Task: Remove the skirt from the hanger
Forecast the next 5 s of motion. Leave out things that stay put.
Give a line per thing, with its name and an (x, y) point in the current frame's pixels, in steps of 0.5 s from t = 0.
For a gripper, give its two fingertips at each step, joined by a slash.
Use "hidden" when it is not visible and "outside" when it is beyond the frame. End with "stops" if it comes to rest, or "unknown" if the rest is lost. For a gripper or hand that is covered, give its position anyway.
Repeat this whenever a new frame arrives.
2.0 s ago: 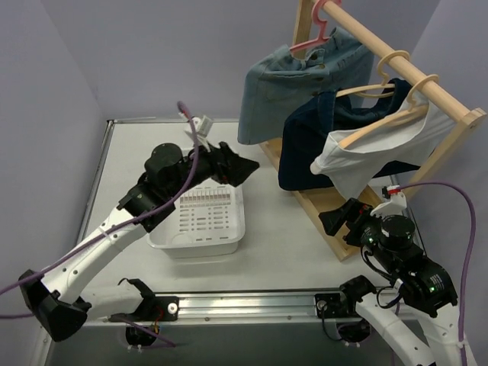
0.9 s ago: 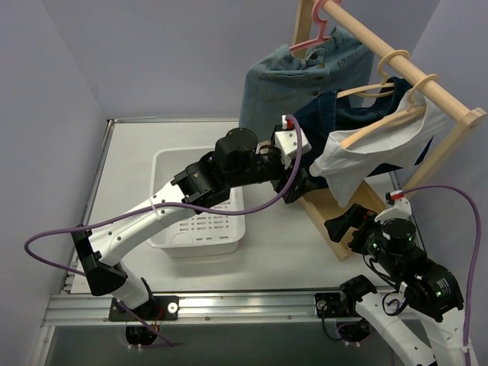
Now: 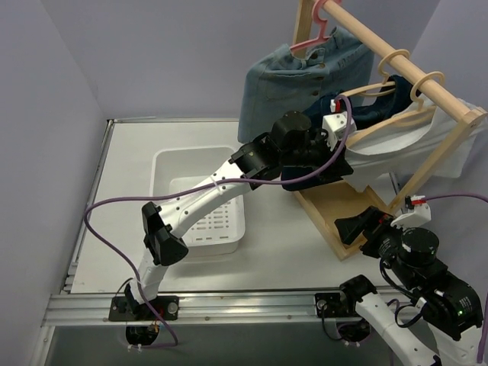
white skirt: (408, 146) (368, 149) (369, 139) (330, 164) (292, 190) (286, 200) (287, 203) (283, 214) (286, 216) (288, 222) (288, 225)
beige hanger: (406, 119) (375, 116) (364, 107) (333, 134) (305, 161) (298, 168) (297, 172) (295, 182) (297, 189) (299, 193) (300, 196)
dark blue denim skirt: (349, 133) (347, 139) (344, 139) (347, 139) (353, 139) (357, 139) (355, 141) (359, 140) (359, 146) (353, 143) (350, 141)
beige hanger: (372, 91) (363, 99) stops
wooden clothes rack: (370, 137) (360, 142) stops
robot's left gripper: (350, 165)/(354, 172) (322, 157)/(327, 164) (322, 147)/(327, 153) (285, 178)/(288, 184) (253, 203)/(258, 208) (250, 205)/(255, 211) (251, 207)/(256, 213) (253, 211)/(258, 217) (254, 205)/(267, 221) (247, 187)/(264, 210) (251, 169)/(270, 185)
robot's right gripper: (338, 220)/(363, 229) (339, 220)/(364, 228) (339, 218)/(365, 226) (335, 214)/(362, 219) (311, 172)/(337, 173) (303, 156)/(323, 158) (296, 151)/(305, 152) (294, 158)/(302, 158) (306, 172)/(309, 172) (312, 175)/(316, 175) (310, 177)/(314, 177)

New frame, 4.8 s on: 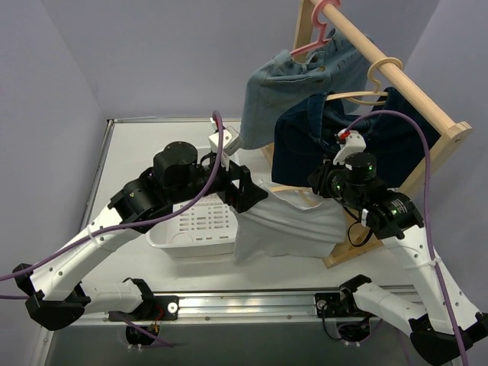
white skirt: (288, 224) (288, 226) (289, 226) (287, 224) (278, 219) (269, 214) (254, 193) (213, 166) (203, 186) (206, 212) (206, 212)
beige hanger: (300, 195) (300, 197) (301, 197) (301, 194) (301, 185) (301, 176) (315, 169) (323, 185) (323, 191) (320, 192) (309, 194)
dark blue denim skirt: (351, 142) (350, 140) (349, 140) (349, 140) (350, 140) (351, 140) (355, 141) (358, 146) (357, 145) (358, 142) (369, 137)
beige hanger: (362, 101) (363, 101) (363, 101) (364, 101) (364, 101) (364, 101) (369, 99) (371, 101) (372, 101) stops
robot's left gripper: (248, 174)/(268, 193) (255, 171)/(273, 187) (251, 174)/(266, 188) (261, 187)/(261, 187) (243, 179)/(243, 179) (229, 186)/(229, 186) (252, 157)/(252, 157) (185, 95)/(185, 95) (197, 150)/(198, 150) (235, 153)/(257, 173) (278, 172)/(303, 201)
robot's right gripper: (310, 177)/(314, 177) (311, 178)/(314, 178) (311, 178)/(315, 178) (313, 177)/(316, 177) (321, 173)/(324, 173) (330, 168)/(333, 169) (304, 124)/(305, 125) (321, 128)/(322, 128) (316, 141)/(316, 141) (315, 141)/(315, 141) (321, 155)/(321, 155)

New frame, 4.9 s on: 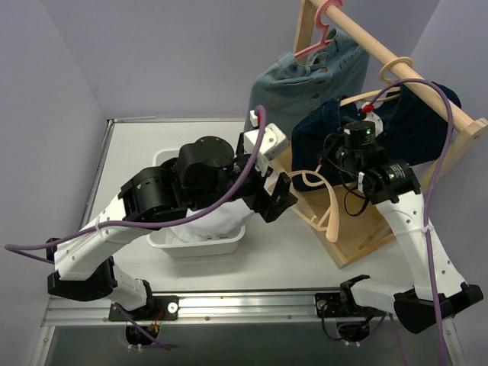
beige hanger: (309, 195) (312, 184) (314, 177) hidden (314, 184) (338, 163) (379, 136) (401, 145) (400, 153) stops
dark blue denim skirt: (368, 137) (370, 139) (371, 140) (369, 140) (366, 143) (363, 143) (359, 143) (359, 146) (355, 145) stops
robot's left gripper: (273, 172)/(297, 200) (293, 177)/(319, 206) (291, 186)/(316, 213) (289, 196)/(296, 204) (260, 191)/(267, 198) (286, 193)/(291, 202) (320, 146)/(324, 155) (342, 153)/(350, 167) (274, 97)/(292, 127) (294, 106)/(302, 134) (314, 130)/(315, 136)
robot's right gripper: (318, 154)/(318, 154) (330, 159)/(330, 159) (330, 158)/(330, 158) (332, 155)/(332, 155) (326, 170)/(352, 176) (383, 185)/(383, 185) (389, 185)/(389, 185) (388, 183)/(388, 183) (381, 183)/(381, 183) (376, 182)/(376, 182) (370, 180)/(370, 180)

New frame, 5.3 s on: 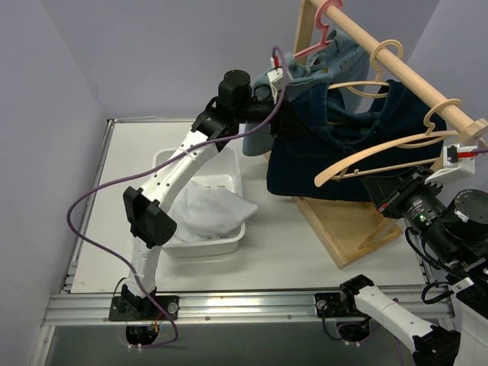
beige hanger: (402, 151) (408, 144) (416, 145) (415, 145) (409, 144) (414, 147) stops
dark blue denim skirt: (347, 143) (330, 115) (299, 128) (261, 172) (257, 177) (255, 179) (255, 179) (255, 180) (257, 184) (261, 192) (261, 198)
beige hanger: (364, 92) (347, 70) (311, 77) (282, 122) (275, 129) (273, 131) (273, 131) (273, 132) (278, 139) (284, 151) (280, 159)
robot's left gripper: (307, 126)/(309, 130) (298, 107)/(299, 110) (261, 119)/(263, 123) (237, 157)/(241, 161) (227, 167)/(231, 172) (226, 169)/(231, 174) (228, 170)/(232, 175) (230, 170)/(234, 174) (230, 169)/(237, 178) (230, 149)/(245, 166) (246, 151)/(264, 162)
robot's right gripper: (363, 178)/(363, 178) (361, 175)/(361, 175) (338, 159)/(341, 159) (293, 125)/(300, 126) (281, 118)/(289, 119) (283, 114)/(290, 115) (278, 111)/(283, 111) (275, 111)/(276, 112) (284, 119)/(285, 119) (289, 134)/(290, 134) (286, 138)/(287, 138)

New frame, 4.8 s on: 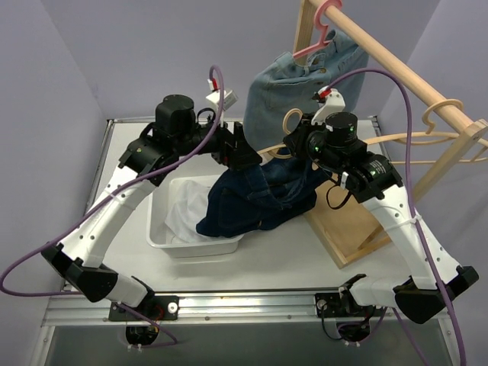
beige hanger: (413, 147) (413, 147) (413, 147) (416, 146) (420, 147) (419, 166) (419, 174) stops
dark blue denim skirt: (261, 198) (261, 198) (259, 194) (261, 195) (263, 195) (248, 189) (215, 175) (184, 164) (159, 172) (148, 184) (195, 187)
beige hanger: (281, 157) (280, 161) (281, 163) (287, 158) (294, 153) (299, 146) (304, 147) (304, 156) (301, 158) (300, 160) (301, 164)
robot's left gripper: (245, 147)/(262, 159) (249, 150)/(258, 156) (251, 152)/(252, 152) (231, 157)/(231, 158) (226, 173)/(227, 173) (232, 158)/(233, 158) (181, 88)/(183, 89) (141, 80)/(143, 81) (100, 79)/(102, 80) (140, 89)/(142, 90) (225, 118)/(226, 119)
robot's right gripper: (285, 138)/(286, 138) (285, 142)/(286, 142) (286, 144)/(287, 144) (307, 142)/(308, 142) (314, 141)/(315, 141) (301, 109)/(302, 109) (316, 118)/(317, 118) (314, 126)/(314, 126) (310, 131)/(310, 131) (308, 134)/(308, 134) (313, 135)/(314, 135)

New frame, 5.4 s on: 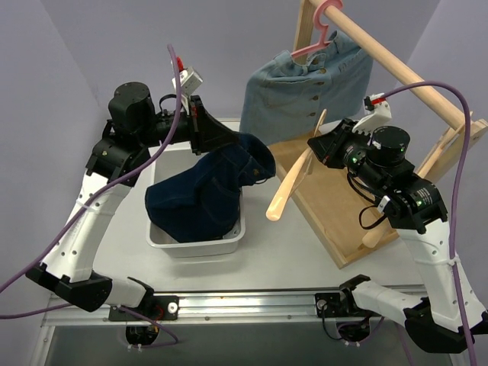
dark blue denim skirt: (208, 188) (231, 177) (212, 180) (197, 193) (196, 204) (197, 209) stops
beige hanger: (300, 167) (301, 169) (303, 170) (303, 170) (302, 172) (297, 175) (295, 173) (290, 168) (290, 160) (312, 140) (360, 105)
robot's left gripper: (239, 137)/(240, 138) (241, 129)/(241, 130) (179, 124)/(180, 124) (143, 139)/(145, 139) (205, 185)/(206, 185) (191, 156)/(214, 160) (256, 144)/(274, 162) (264, 167)/(280, 183) (262, 166)/(267, 171) (278, 141)/(283, 146) (317, 121)/(321, 126)
robot's right gripper: (310, 140)/(311, 141) (312, 142)/(313, 142) (314, 144)/(315, 145) (316, 142)/(317, 142) (315, 143)/(316, 143) (307, 150)/(308, 150) (304, 153)/(305, 153) (304, 148)/(305, 149) (289, 145)/(314, 149) (354, 140)/(365, 136) (365, 136)/(375, 136)

